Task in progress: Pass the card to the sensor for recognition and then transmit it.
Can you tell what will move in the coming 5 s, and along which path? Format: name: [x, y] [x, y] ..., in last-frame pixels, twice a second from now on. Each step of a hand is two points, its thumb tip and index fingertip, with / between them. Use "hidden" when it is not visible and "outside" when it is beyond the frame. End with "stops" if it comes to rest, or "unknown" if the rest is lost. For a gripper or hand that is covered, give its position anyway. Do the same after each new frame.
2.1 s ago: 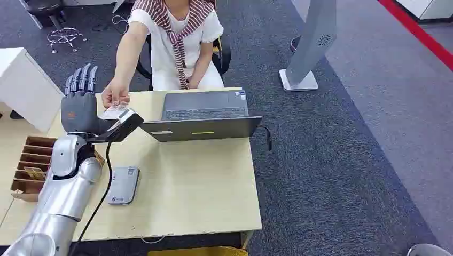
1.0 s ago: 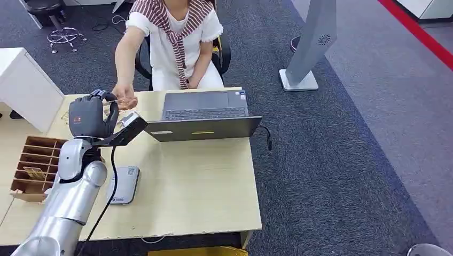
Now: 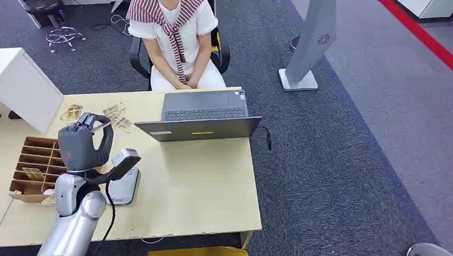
printed card: [99, 127] [85, 175] [96, 196] [99, 196] [101, 190] [104, 183] [112, 174] [120, 165] [126, 158] stops
gray card reader: [123, 185] [123, 185] [126, 184] [130, 181] [135, 179] [139, 178] stops
gray robot hand: [108, 126]/[108, 121] [89, 175]/[89, 170] [98, 196]/[98, 192] [104, 195]/[104, 190] [108, 189]/[109, 184] [113, 181]/[114, 176] [121, 173]/[122, 168] [128, 164]/[129, 159] [133, 158]/[135, 152] stops
human hand on the left: [188, 86]/[190, 88] [189, 86]/[190, 88] [189, 86]/[190, 88] [189, 85]/[190, 88] [189, 85]/[190, 88] [184, 87]/[186, 91] [161, 100]/[164, 110] [138, 113]/[141, 128] [122, 123]/[124, 139] [132, 113]/[130, 118] [139, 87]/[137, 94]

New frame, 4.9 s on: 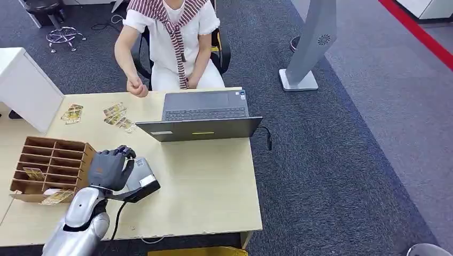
printed card: [124, 160] [130, 163] [131, 165] [133, 167] [134, 166] [135, 144] [141, 110] [136, 88] [132, 66] hidden hidden
gray robot hand: [131, 161]/[134, 155] [134, 163]/[137, 156] [135, 165]/[138, 158] [136, 167]/[140, 160] [136, 166]/[140, 159] [139, 146]/[141, 138] [142, 114]/[143, 106] [136, 92]/[137, 84] [130, 69]/[131, 62] [132, 78]/[125, 55] [133, 86]/[119, 48]
human hand on the left: [139, 88]/[137, 94] [139, 86]/[137, 93] [142, 88]/[142, 95] [146, 91]/[146, 97] [148, 92]/[149, 98] [145, 94]/[145, 100] [139, 91]/[138, 97] [134, 78]/[133, 85] [128, 64]/[127, 73] [121, 60]/[118, 68] [115, 56]/[109, 62]

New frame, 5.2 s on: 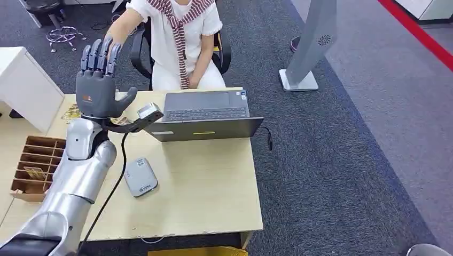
gray robot hand: [134, 90]/[117, 45] [79, 121]/[52, 105] [36, 156]/[0, 163] [48, 197]/[17, 194] [67, 219]/[55, 185] [83, 204]/[70, 170] [89, 199]/[74, 165] [83, 201]/[68, 166] [74, 202]/[60, 167] [71, 204]/[54, 170] [69, 207]/[50, 173]
human hand on the left: [112, 54]/[105, 60] [113, 82]/[107, 82] [133, 98]/[129, 96] [188, 84]/[188, 88] stops

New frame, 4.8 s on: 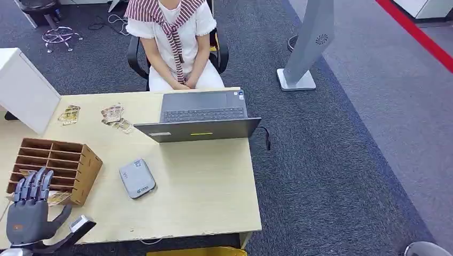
printed card: [56, 197] [56, 197] [56, 197] [56, 197] [56, 196] [57, 194] [57, 193] [56, 191] [58, 183] [72, 149] [99, 86]
gray robot hand: [69, 206]/[51, 171] [68, 209]/[49, 175] [63, 209]/[42, 175] [59, 205]/[48, 181] [53, 202]/[48, 188] [47, 199]/[47, 194] [47, 198]/[47, 193] [44, 198]/[45, 192] [47, 192]/[47, 187] [63, 155]/[64, 150] [91, 90]/[92, 82]
human hand on the left: [186, 86]/[188, 89] [186, 86]/[188, 89] [186, 86]/[188, 89] [186, 86]/[188, 89] [186, 86]/[188, 89] [186, 86]/[188, 89] [186, 86]/[188, 89] [184, 86]/[184, 89] [153, 74]/[152, 81] [100, 82]/[102, 98] [89, 63]/[93, 90]

